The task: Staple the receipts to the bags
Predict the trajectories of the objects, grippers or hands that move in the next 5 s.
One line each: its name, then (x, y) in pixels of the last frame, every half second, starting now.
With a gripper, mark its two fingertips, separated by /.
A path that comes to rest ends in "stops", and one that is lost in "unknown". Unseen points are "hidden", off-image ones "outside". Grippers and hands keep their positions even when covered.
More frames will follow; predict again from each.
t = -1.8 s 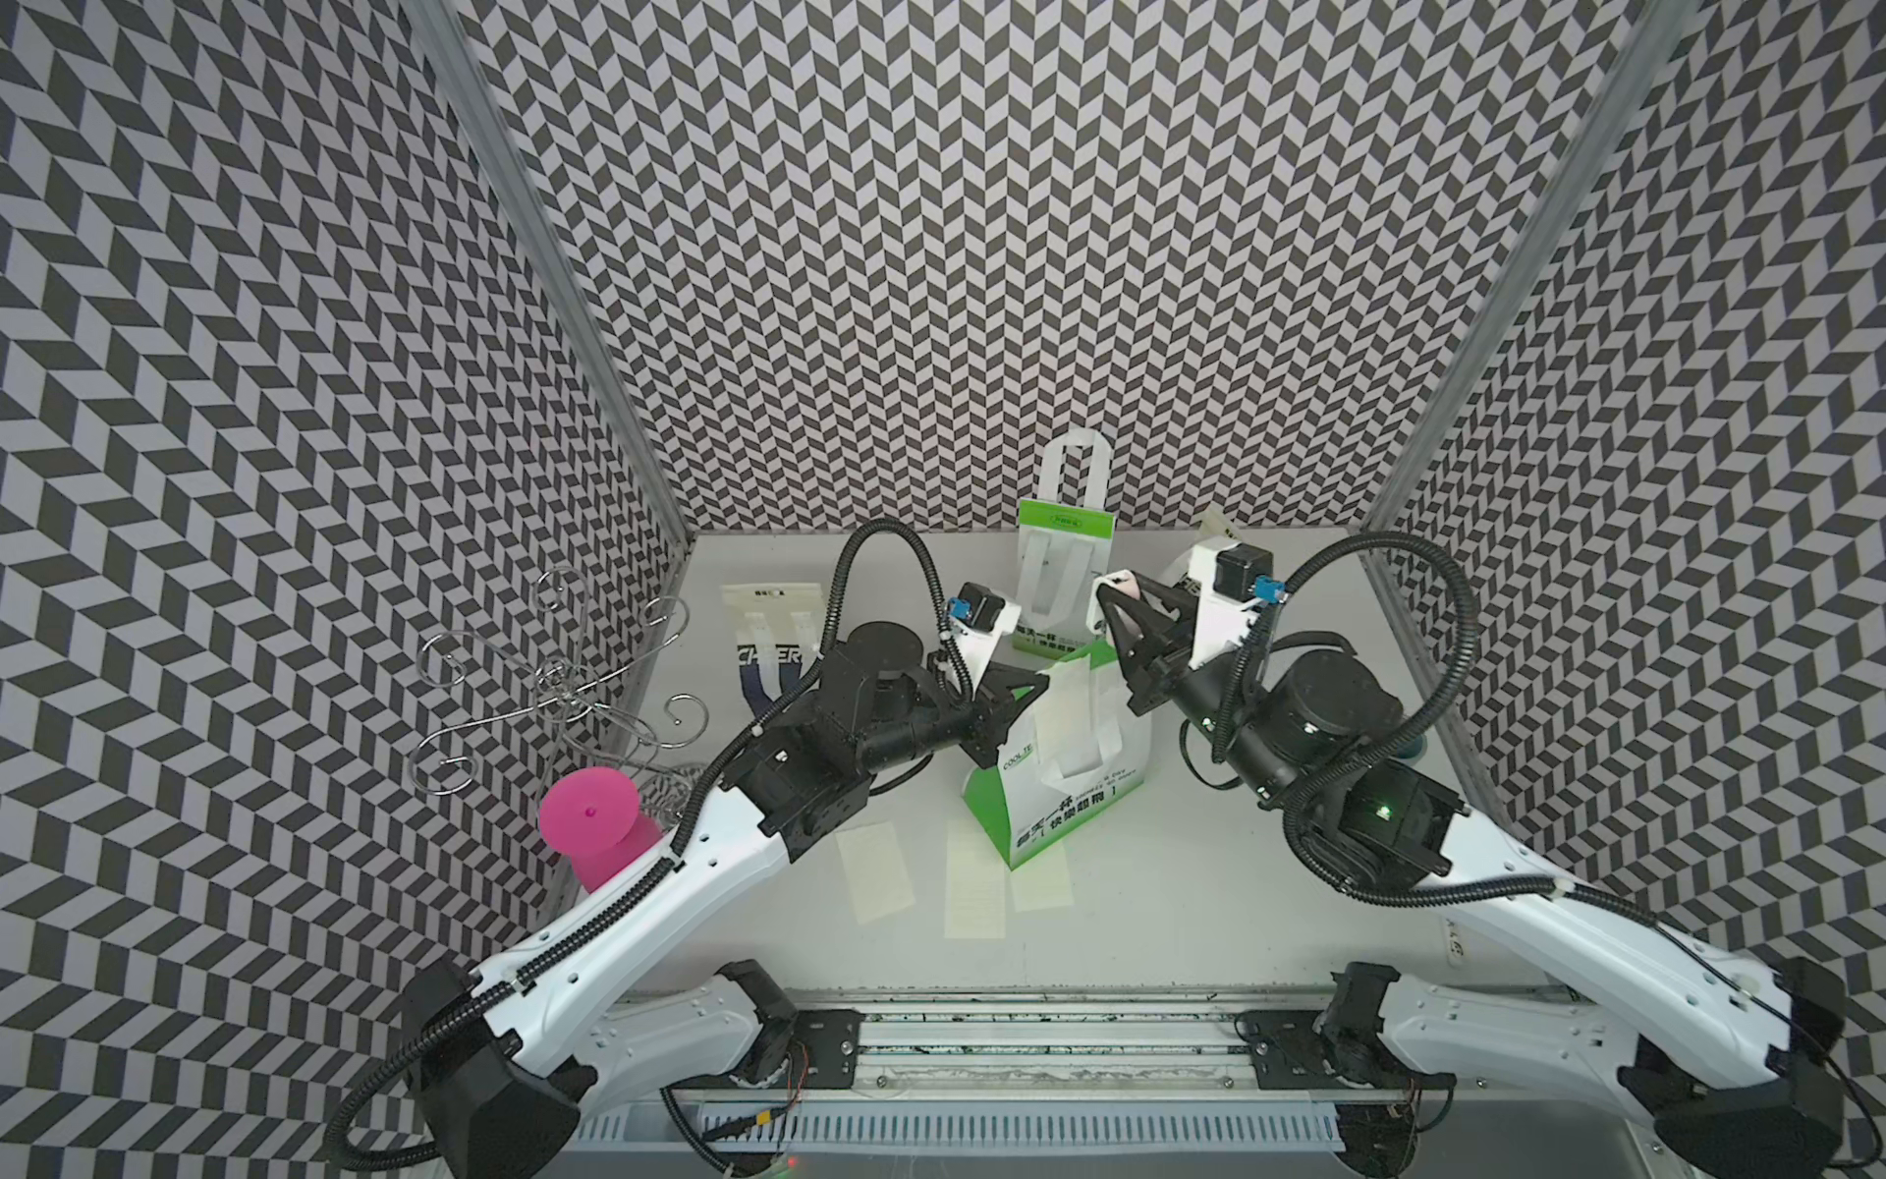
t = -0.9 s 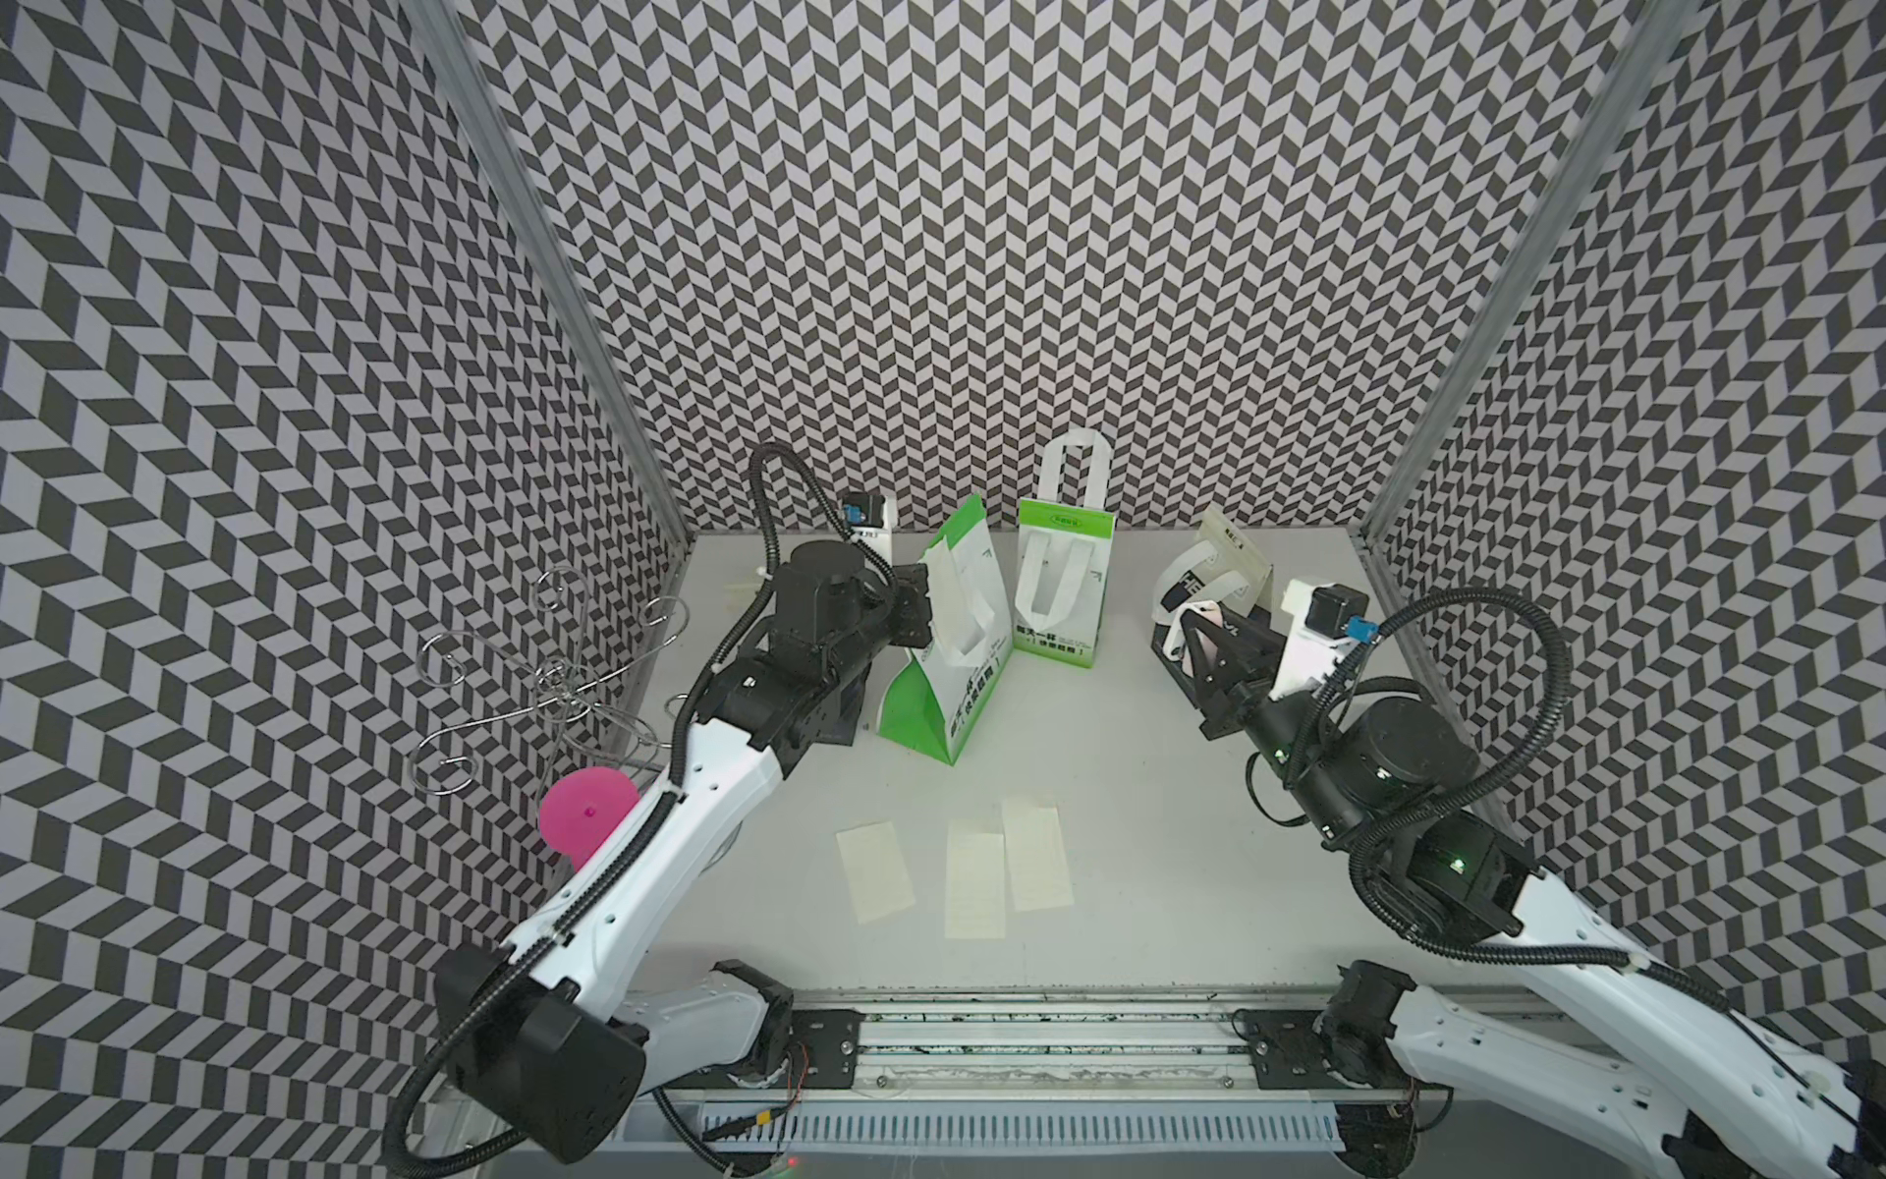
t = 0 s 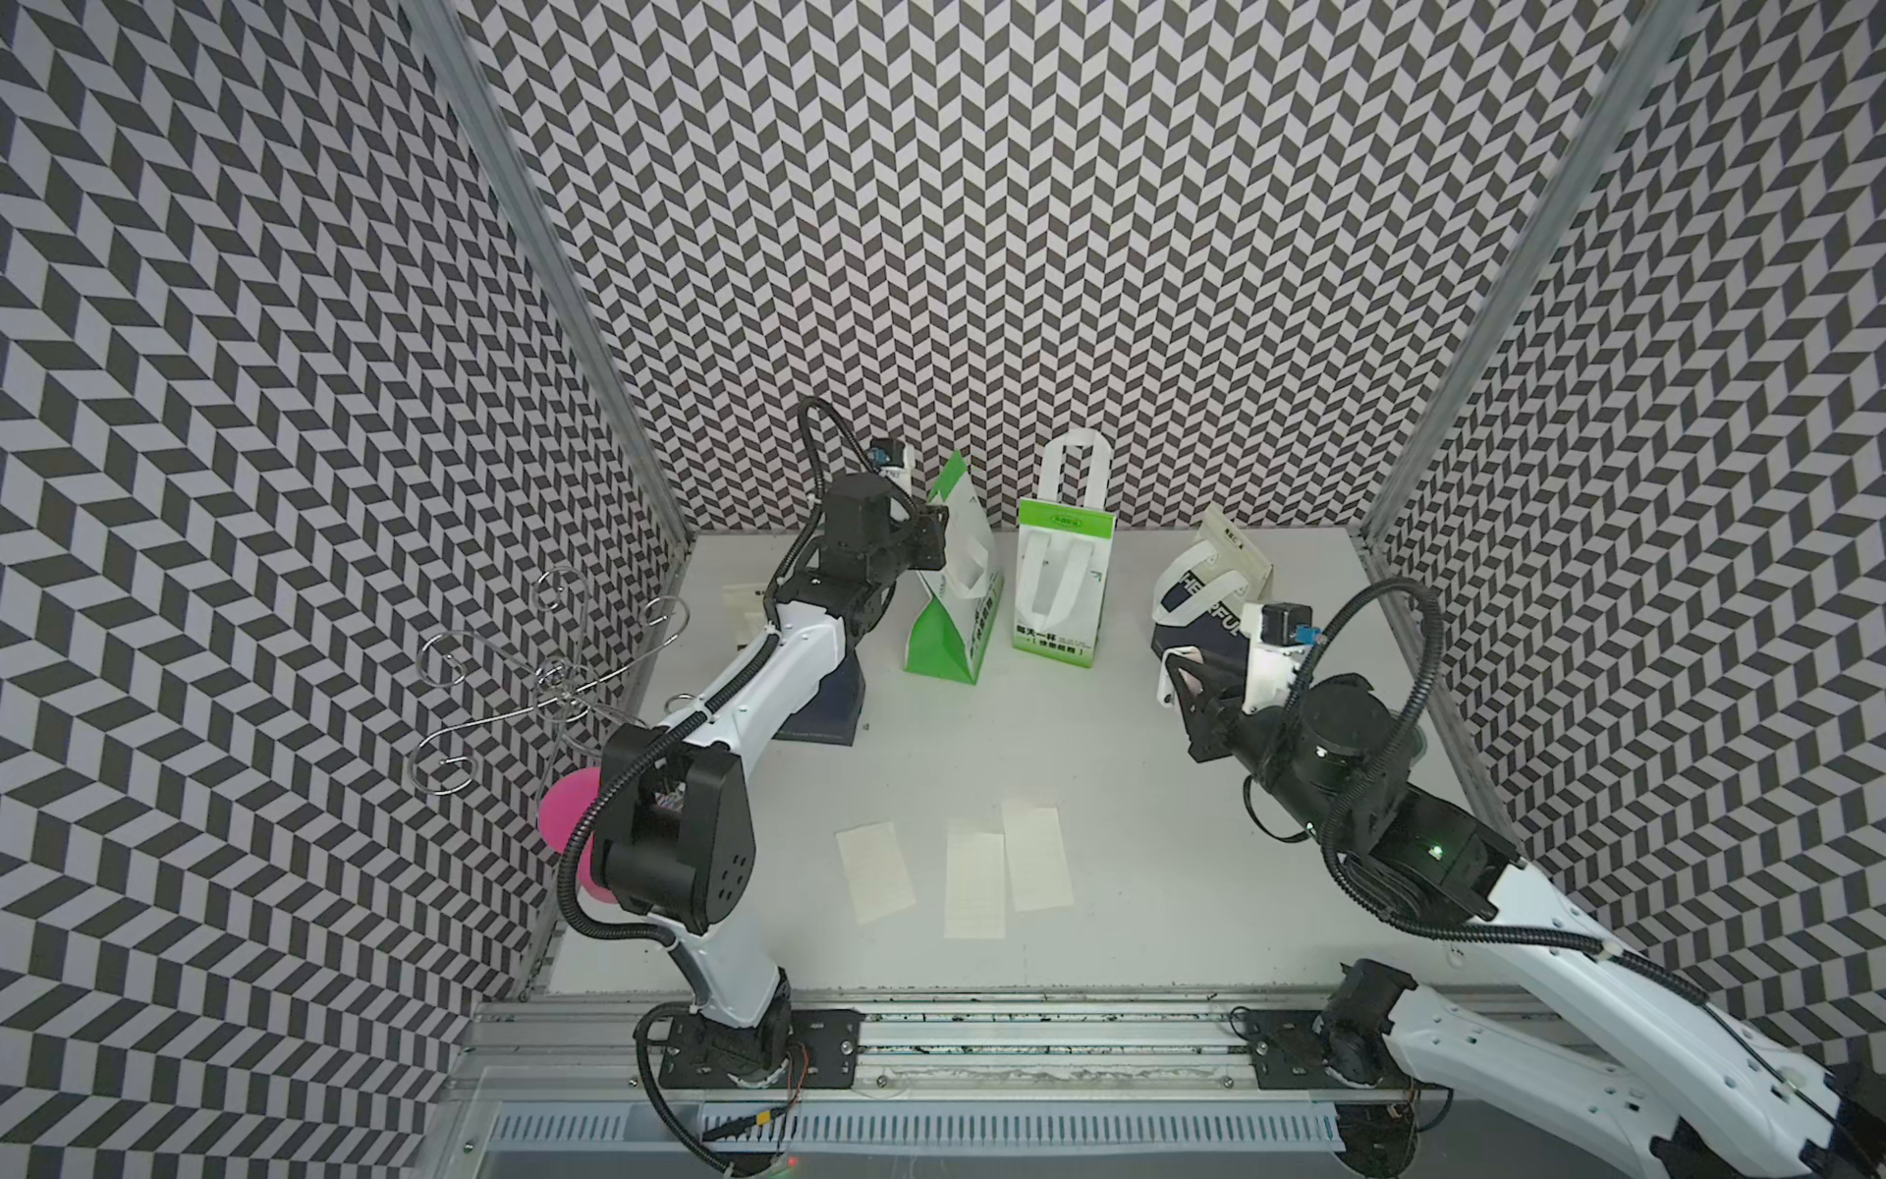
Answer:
green and white bag: (1064, 566) (1064, 566) (1064, 566) (1064, 566) (1064, 566) (1064, 566) (1056, 574) (1049, 598) (1045, 636) (1038, 675) (1030, 674)
small pink stapler: (1182, 663) (1199, 760) stops
robot's left gripper: (921, 510)/(944, 510) (910, 505)/(954, 505) (914, 494)/(961, 495) (903, 491)/(950, 490) (902, 517)/(948, 519) (912, 608)/(955, 625) (919, 618)/(960, 637) stops
robot's right gripper: (1173, 657)/(1192, 654) (1195, 729)/(1213, 732) (1188, 751)/(1209, 753) (1165, 718)/(1213, 724) (1103, 542)/(1157, 535) (1070, 518)/(1114, 506) (1069, 530)/(1097, 516) (1083, 544)/(1087, 542) (1099, 597)/(1100, 595) (1073, 639)/(1073, 637) (1064, 666)/(1071, 636)

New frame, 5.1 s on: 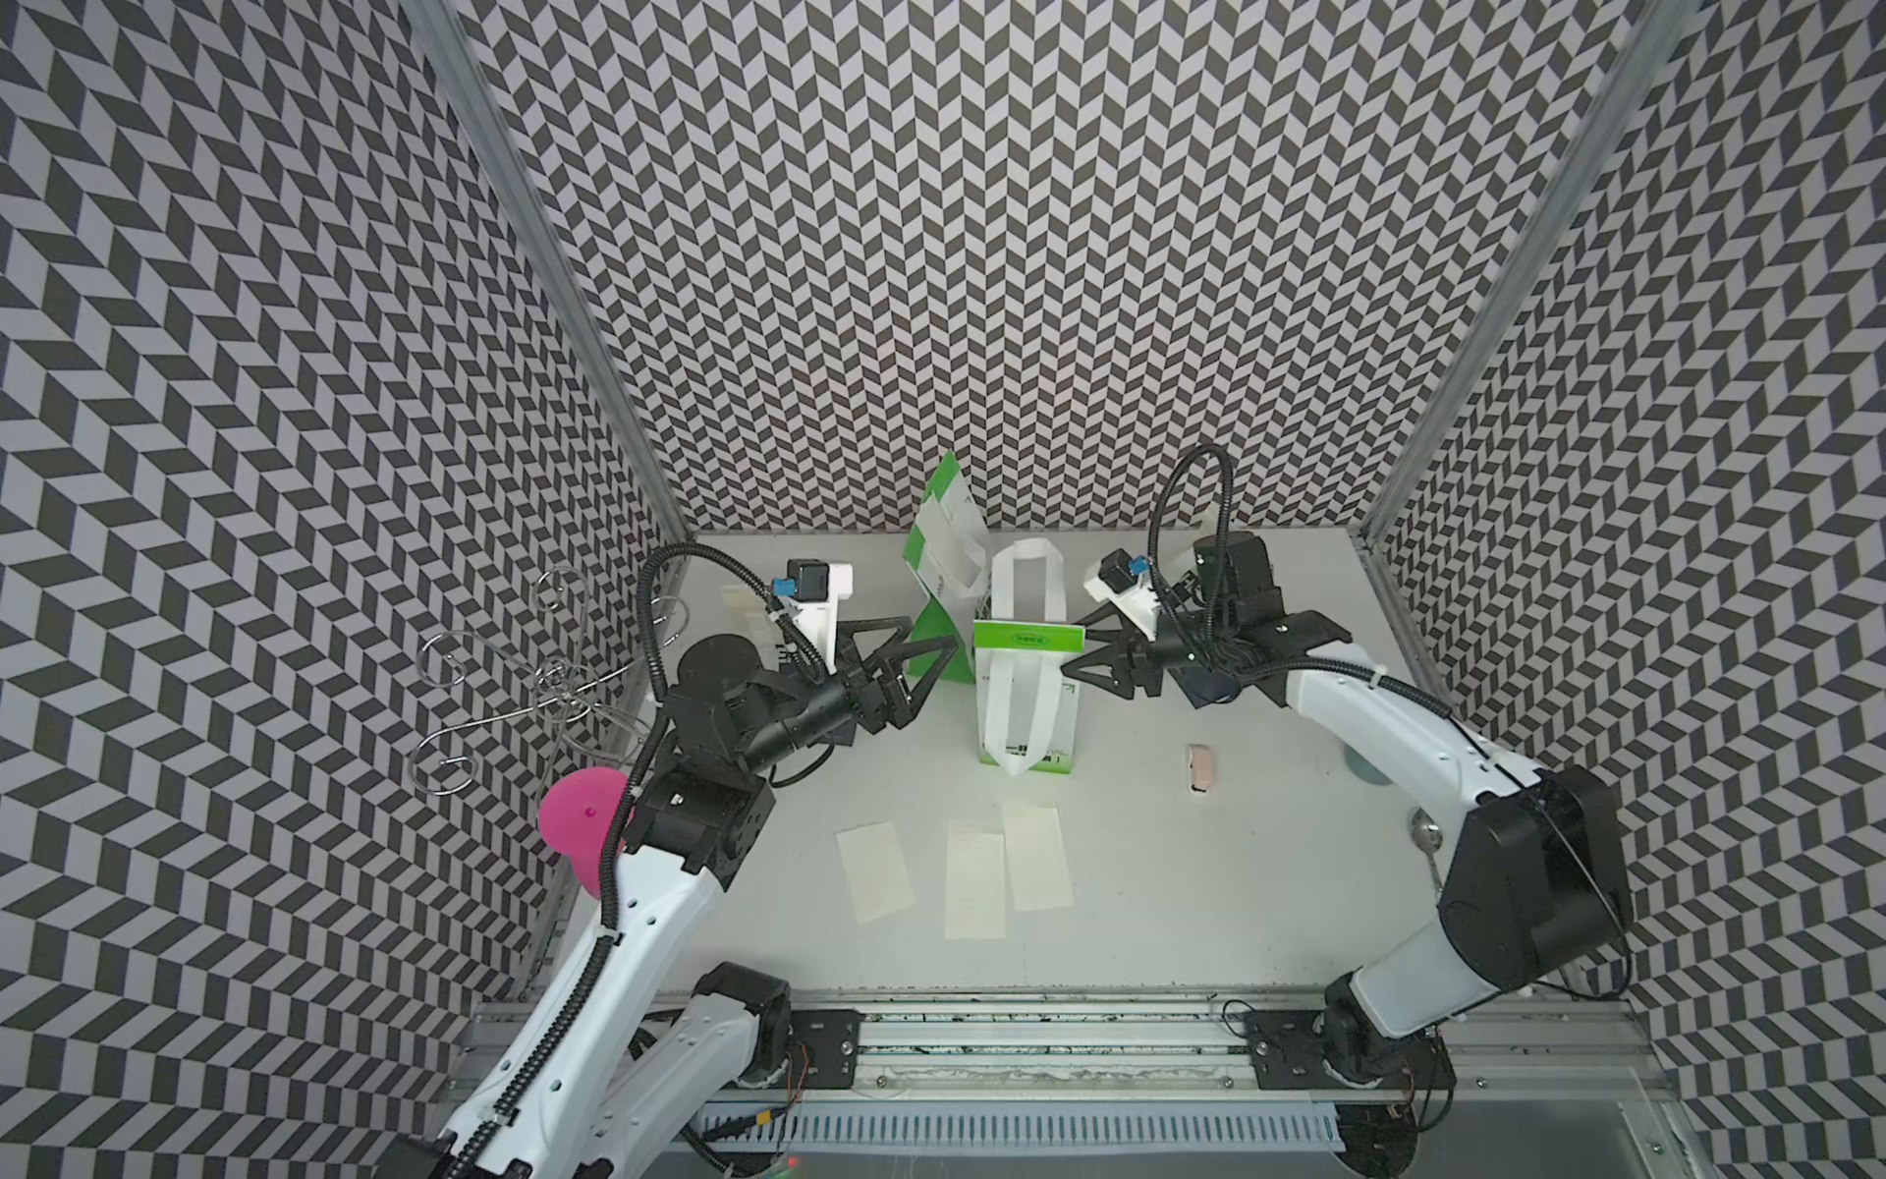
robot's left gripper: (913, 622)/(955, 643) (909, 626)/(953, 648) (881, 651)/(933, 684) (874, 663)/(928, 694) (875, 665)/(930, 694) (871, 663)/(928, 692) (883, 675)/(935, 706) (957, 758)/(991, 792) (973, 777)/(1006, 804) (956, 760)/(992, 783) (964, 771)/(993, 779)
robot's right gripper: (1061, 668)/(1070, 633) (1076, 638)/(1101, 590) (1073, 758)/(1121, 714) (1041, 904)/(1092, 865) (1010, 894)/(1063, 853) (1010, 889)/(1045, 864) (1057, 891)/(1076, 878) (1023, 868)/(1042, 851) (992, 876)/(1011, 856) (1003, 861)/(1023, 842) (994, 849)/(1014, 830)

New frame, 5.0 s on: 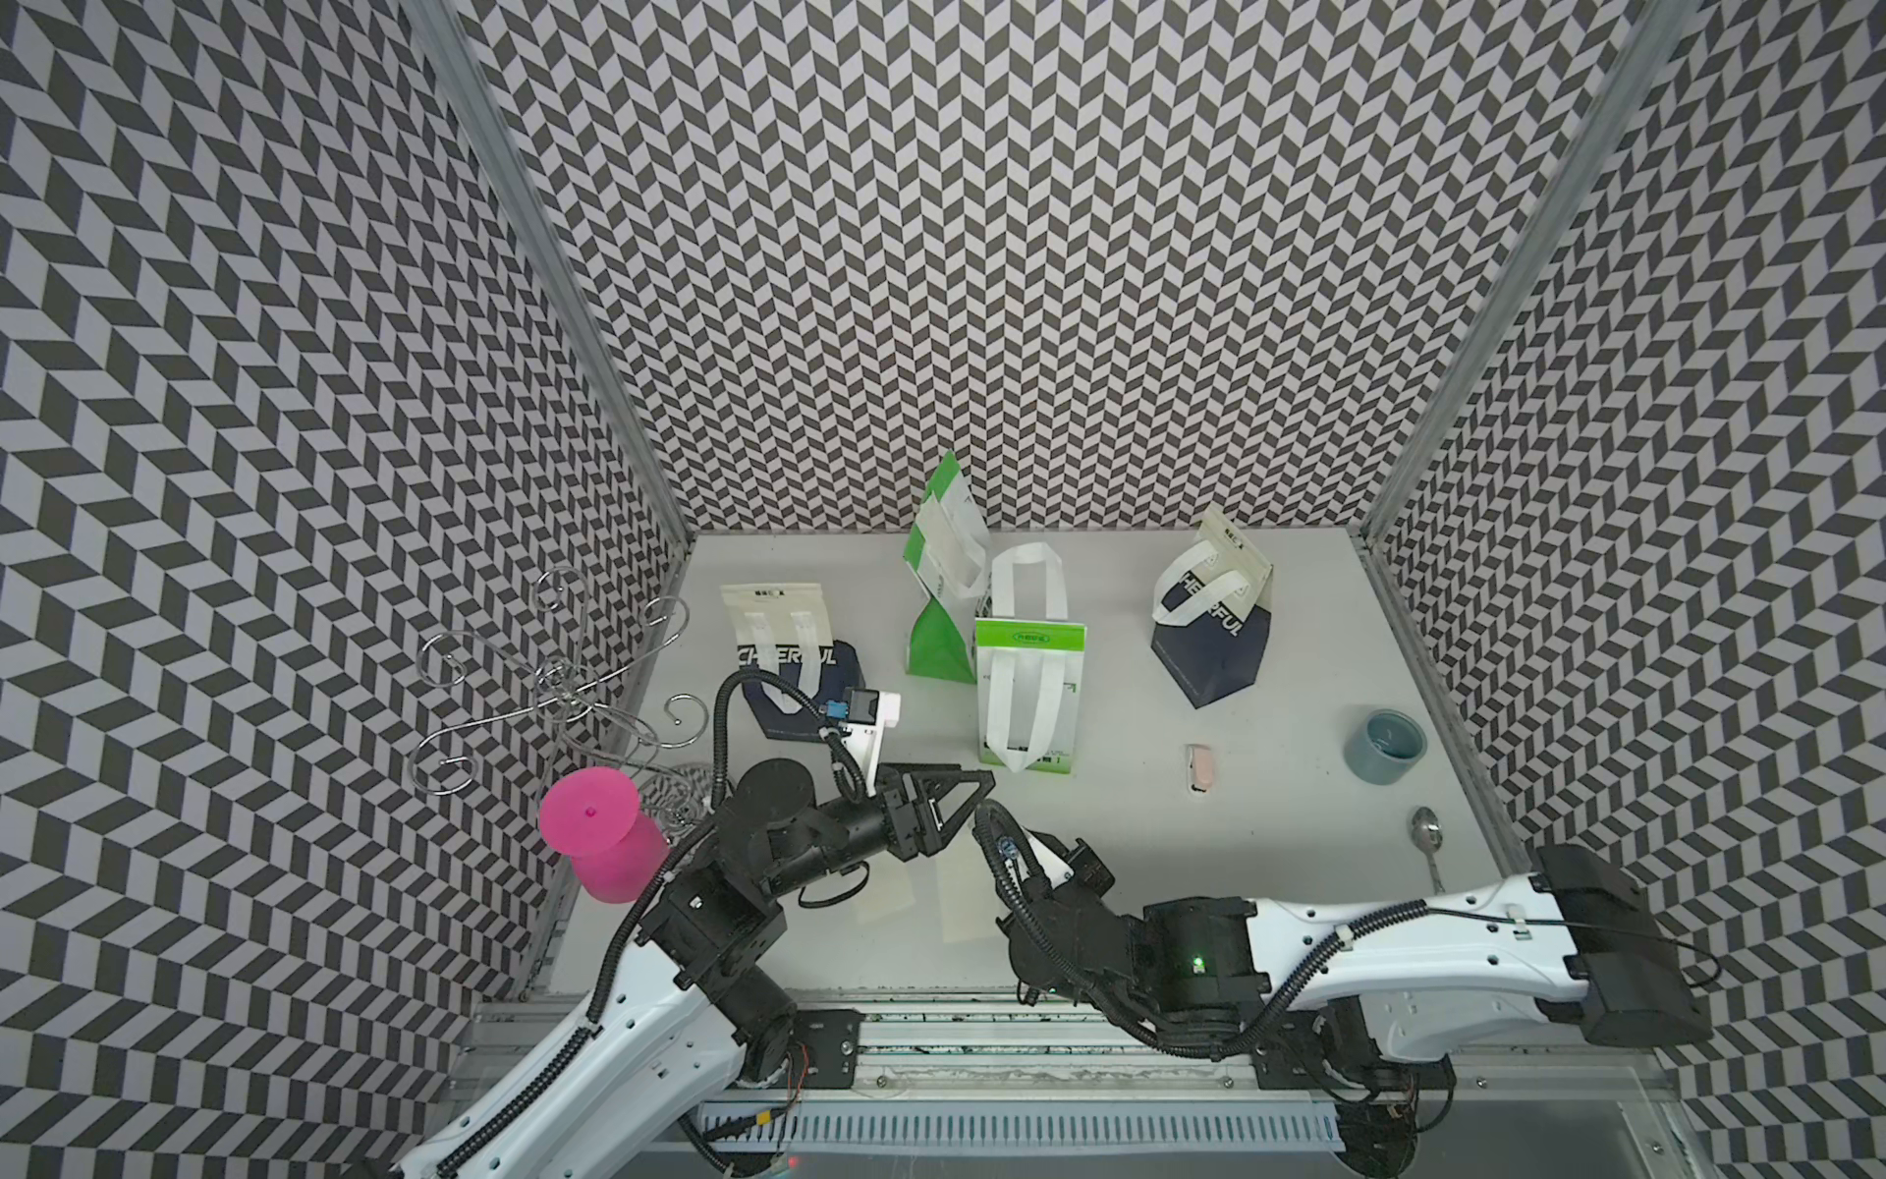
paper receipt: (1002, 846) (987, 831) (994, 815) (1011, 824) (1029, 829) (1052, 807) (1126, 702) (1026, 725) (1014, 700) stops
robot's left gripper: (963, 770)/(993, 779) (974, 776)/(986, 779) (981, 776)/(982, 776) (996, 786)/(996, 787) (1006, 813)/(1007, 815) (1005, 793)/(1009, 814) (943, 615)/(982, 639) (957, 578)/(986, 601) (991, 608)/(1008, 631) (1003, 623)/(1015, 642) (1005, 626)/(1018, 644)
robot's right gripper: (995, 849)/(1015, 830) (992, 852)/(1012, 832) (984, 859)/(1015, 829) (1045, 817)/(1089, 762) (1040, 846)/(1047, 799) (1035, 813)/(1036, 811) (1144, 672)/(1146, 670) (1023, 690)/(1025, 688) (1014, 664)/(1016, 663) (1020, 646)/(1022, 645) (1025, 649)/(1026, 648)

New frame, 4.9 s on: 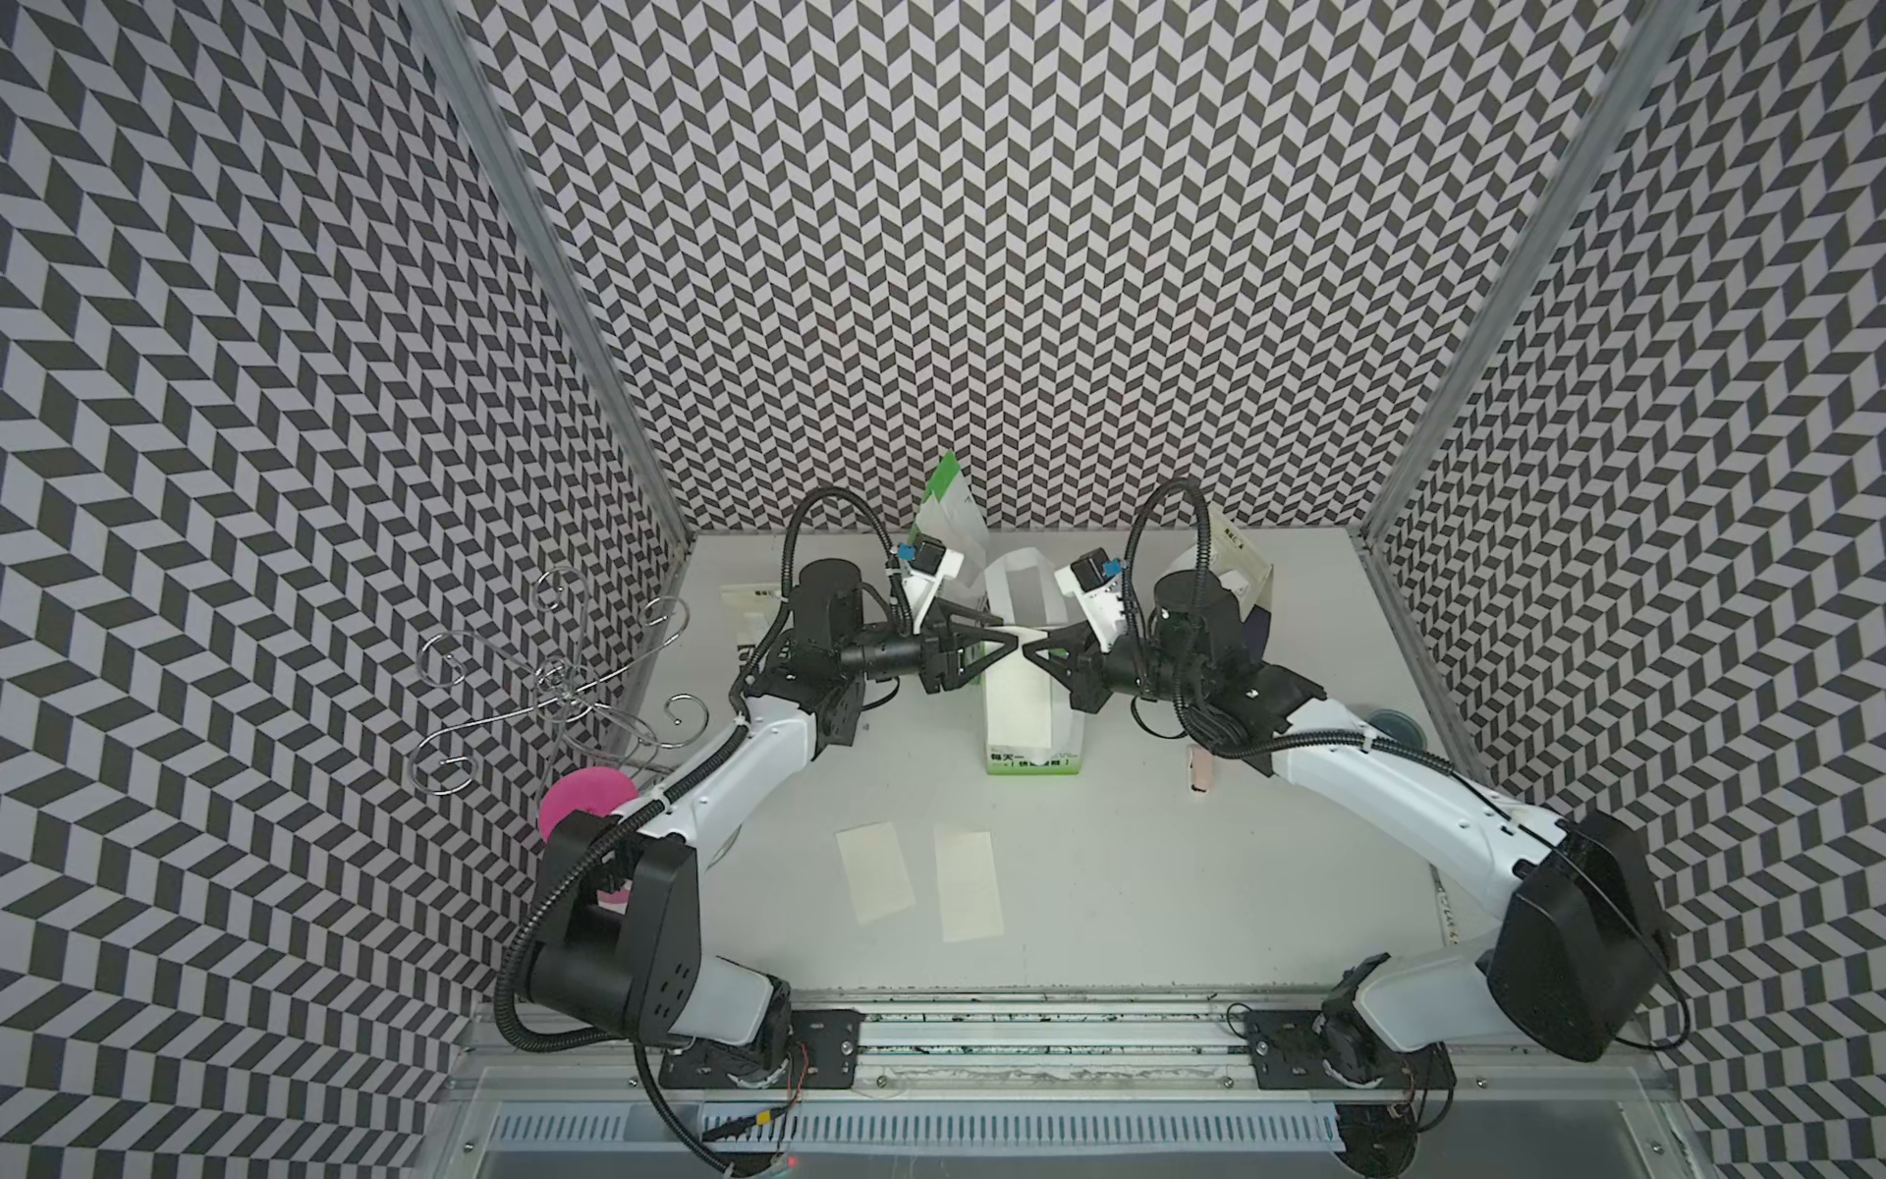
small pink stapler: (1199, 769) (1199, 769) (1199, 769) (1199, 769) (1199, 769) (1199, 769) (1199, 769) (1199, 769) (1199, 769) (1192, 754) (1173, 716)
robot's right gripper: (1025, 648)/(1026, 647) (1027, 648)/(1029, 647) (1029, 646)/(1030, 644) (1031, 641)/(1033, 640) (1027, 640)/(1035, 633) (1063, 625)/(1106, 611) (1077, 614)/(1126, 605) (1122, 682)/(1175, 685) (1173, 739)/(1223, 749) (1181, 746)/(1222, 754) (1186, 751)/(1212, 755)

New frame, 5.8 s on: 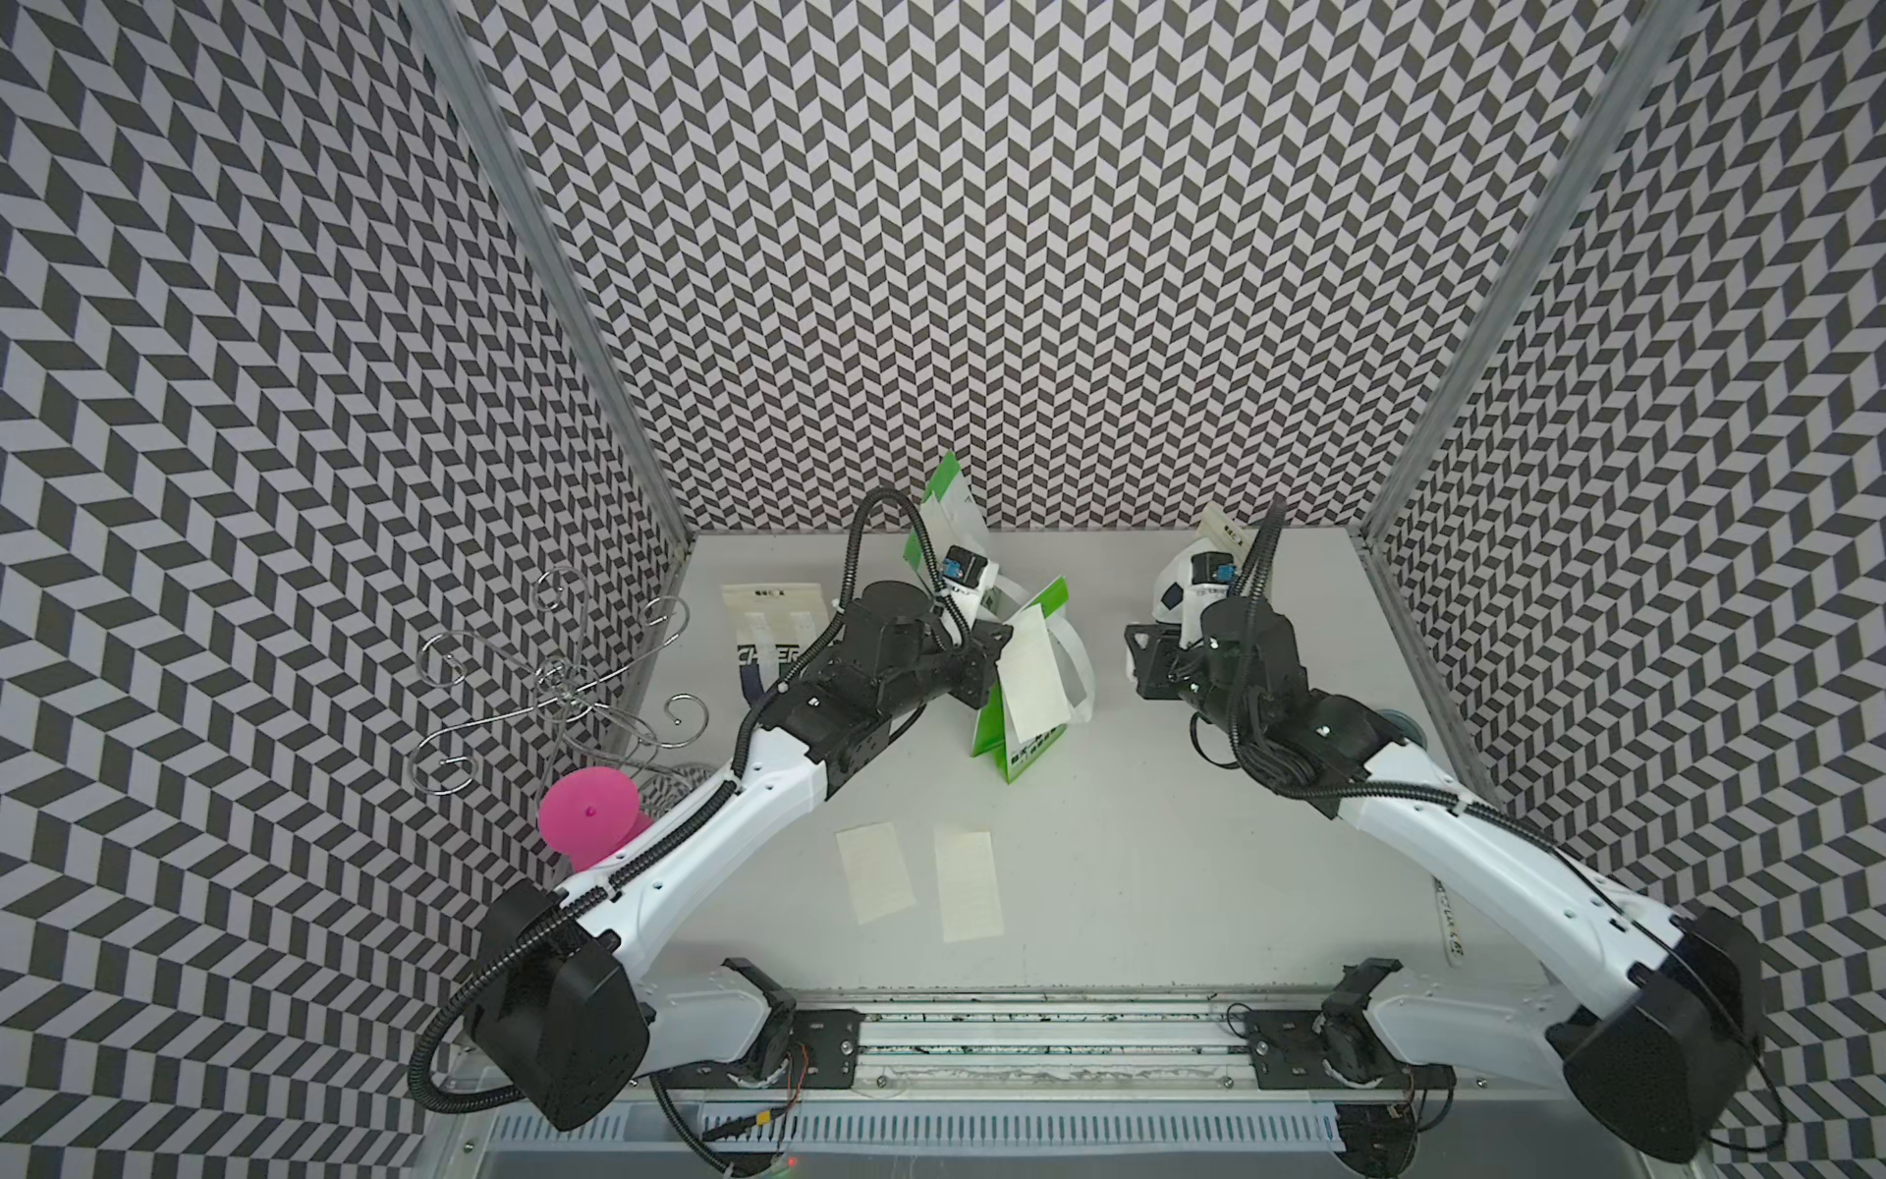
small pink stapler: (1143, 654) (1101, 621) (1059, 589) (1033, 572) (1033, 580) (1036, 586) (1040, 592) stops
robot's right gripper: (1131, 630)/(1150, 631) (1047, 572)/(1064, 568) (1022, 561)/(1037, 557) (1010, 571)/(1026, 567) (1011, 574)/(1027, 570) (1016, 582)/(1033, 578) (1021, 589)/(1038, 586) (1024, 599)/(1042, 596) stops

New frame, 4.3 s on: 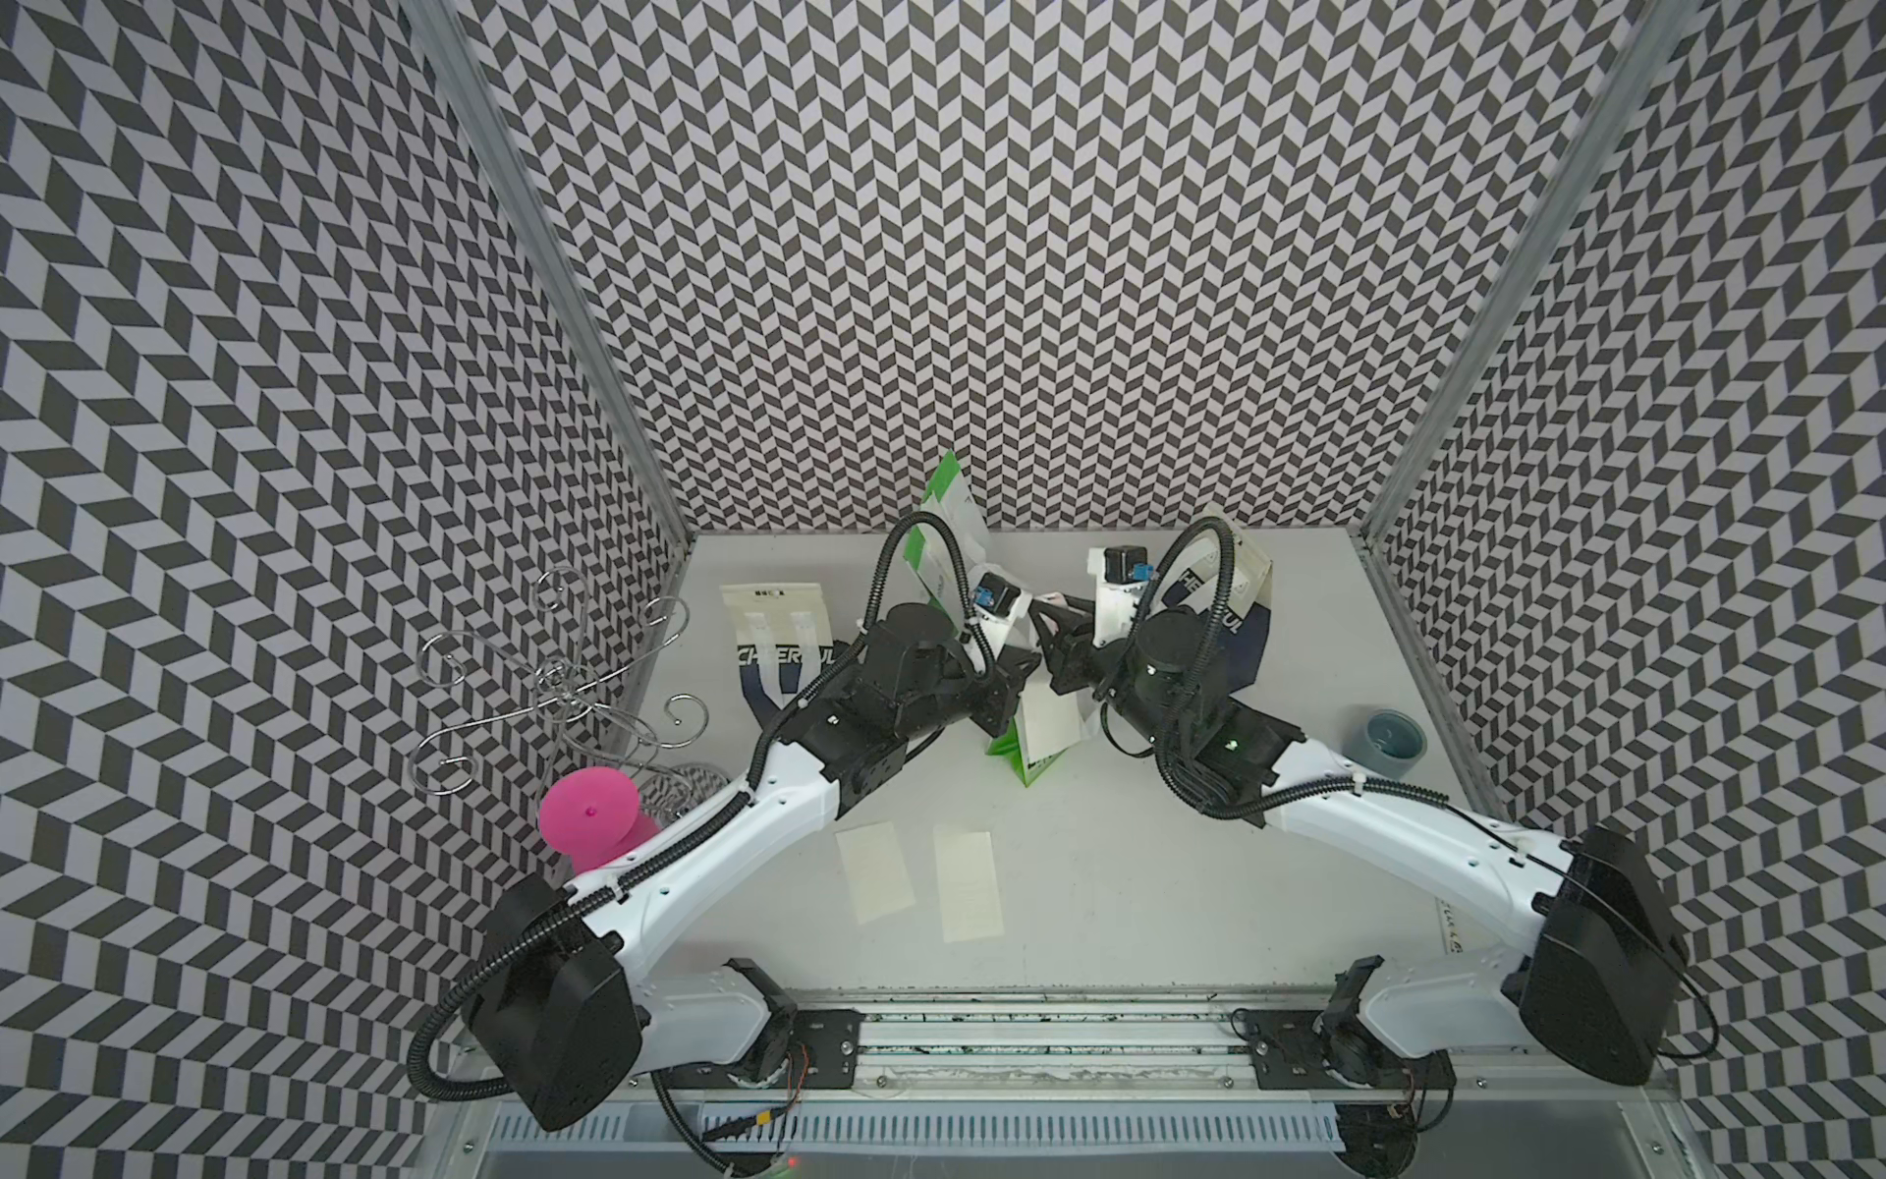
green and white bag: (1040, 696) (1045, 700) (1049, 704) (1065, 720) (1074, 732) (1078, 734) (1079, 737) (1073, 728) (1076, 710) stops
small pink stapler: (1046, 607) (1049, 603) (1052, 598) (1065, 596) (1069, 591) (1060, 601) (1061, 607) (1058, 622) (1079, 643) (1083, 672) (1075, 690)
paper receipt: (1049, 696) (1055, 699) (1061, 702) (1071, 712) (1077, 718) (1079, 719) (1079, 722) (1076, 725) (1070, 731) stops
robot's right gripper: (1029, 606)/(1049, 601) (1031, 600)/(1049, 595) (1038, 594)/(1057, 588) (1049, 594)/(1067, 587) (1051, 585)/(1069, 579) (1042, 598)/(1060, 592) (1042, 607)/(1060, 601) (1038, 626)/(1057, 621) (1055, 653)/(1102, 635) (1086, 630)/(1113, 614) (1057, 631)/(1066, 626)

